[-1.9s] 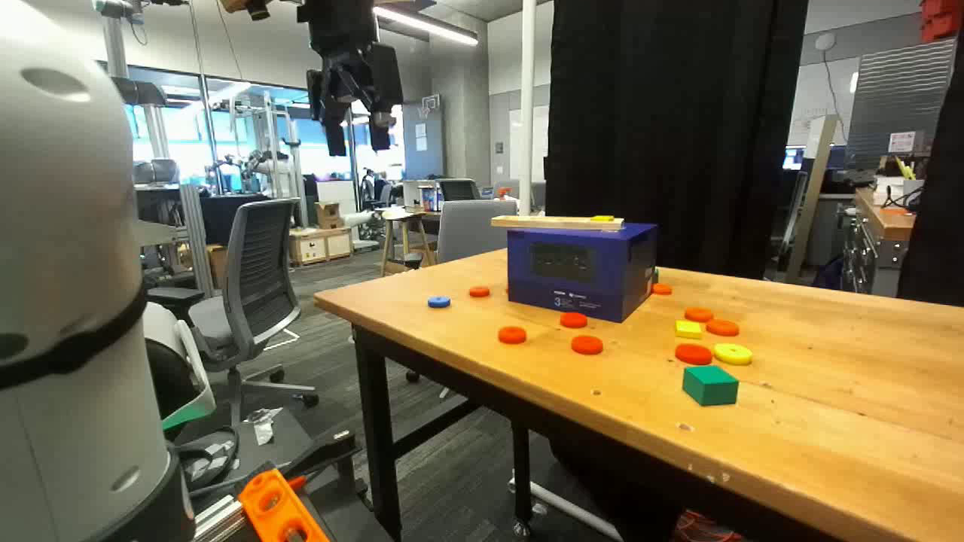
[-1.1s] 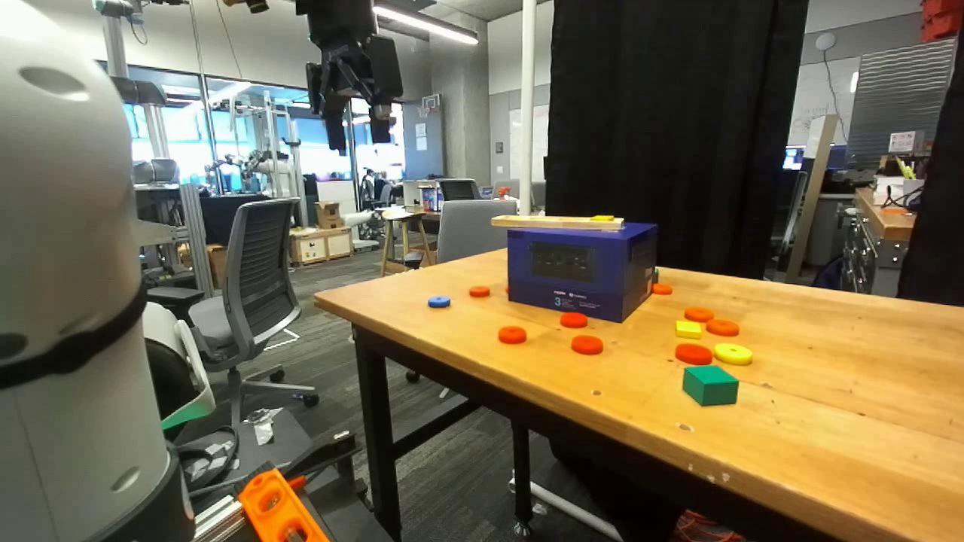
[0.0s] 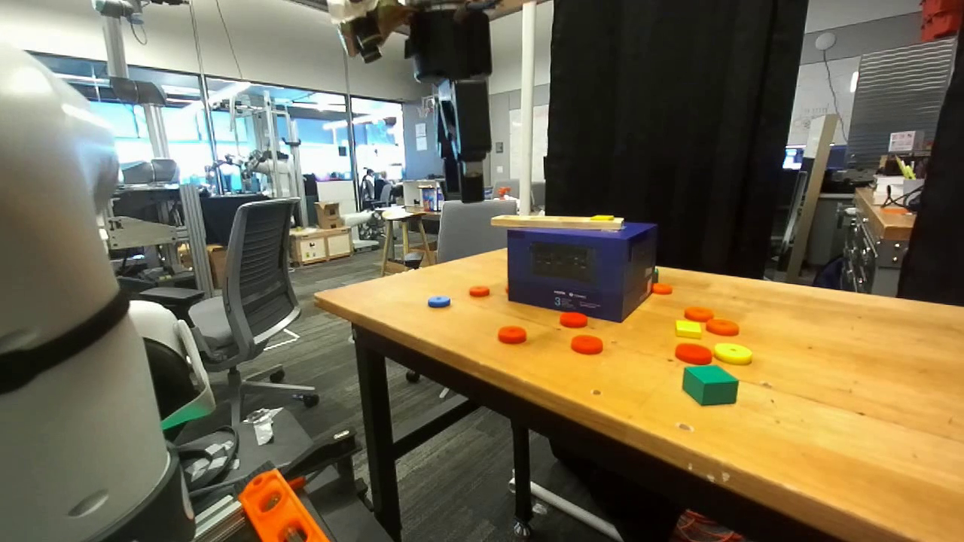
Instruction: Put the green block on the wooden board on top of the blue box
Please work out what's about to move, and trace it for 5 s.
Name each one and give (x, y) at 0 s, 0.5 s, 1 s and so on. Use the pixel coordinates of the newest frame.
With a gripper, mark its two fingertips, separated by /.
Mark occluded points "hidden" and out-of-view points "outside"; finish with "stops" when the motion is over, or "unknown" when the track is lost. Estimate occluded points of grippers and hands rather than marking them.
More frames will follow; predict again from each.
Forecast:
green block: (709, 385) (709, 385) (709, 385) (709, 385) (709, 385) (709, 385) (709, 385) (709, 385) (709, 385) (708, 385) (708, 362)
gripper: (476, 202)/(459, 193) (554, 261)/(537, 244) (623, 325)/(589, 303) (669, 352)/(617, 318) (684, 354)/(625, 318) (694, 363)/(632, 327) (719, 378)/(652, 340) (734, 394)/(665, 354) (755, 400)/(682, 359) (727, 405)/(694, 384) (725, 387)/(696, 370)

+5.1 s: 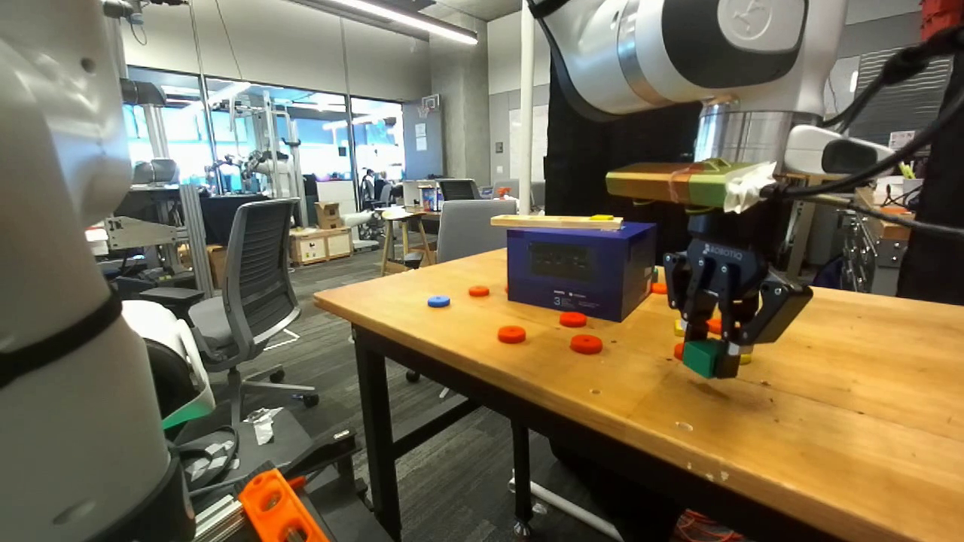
green block: (708, 358) (670, 247) (593, 187) (571, 185) (549, 183) (550, 187) (564, 196) (570, 201) (572, 204) (570, 209) (571, 216)
gripper: (725, 377)/(696, 361) (691, 262)/(664, 254) (611, 195)/(587, 193) (559, 184)/(537, 184) (555, 186)/(533, 186) (564, 192)/(543, 193) (580, 200)/(558, 201) (586, 206)/(565, 207) (586, 208)/(566, 208) (581, 210)/(560, 210) (593, 207)/(550, 208)

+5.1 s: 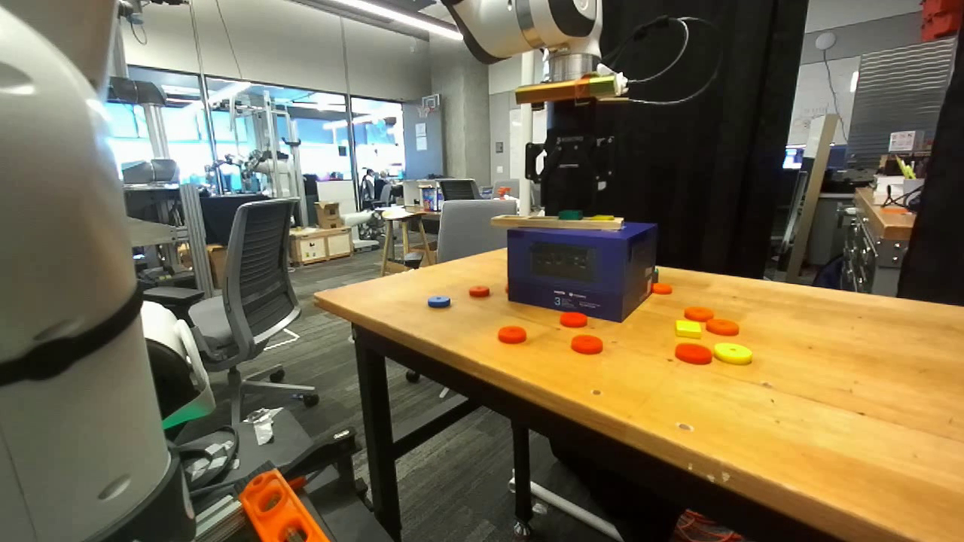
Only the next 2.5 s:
gripper: (595, 205)/(548, 206) (597, 192)/(544, 194) (598, 142)/(539, 148) (558, 146)/(500, 147) (488, 139)/(432, 142) (456, 120)/(401, 126)

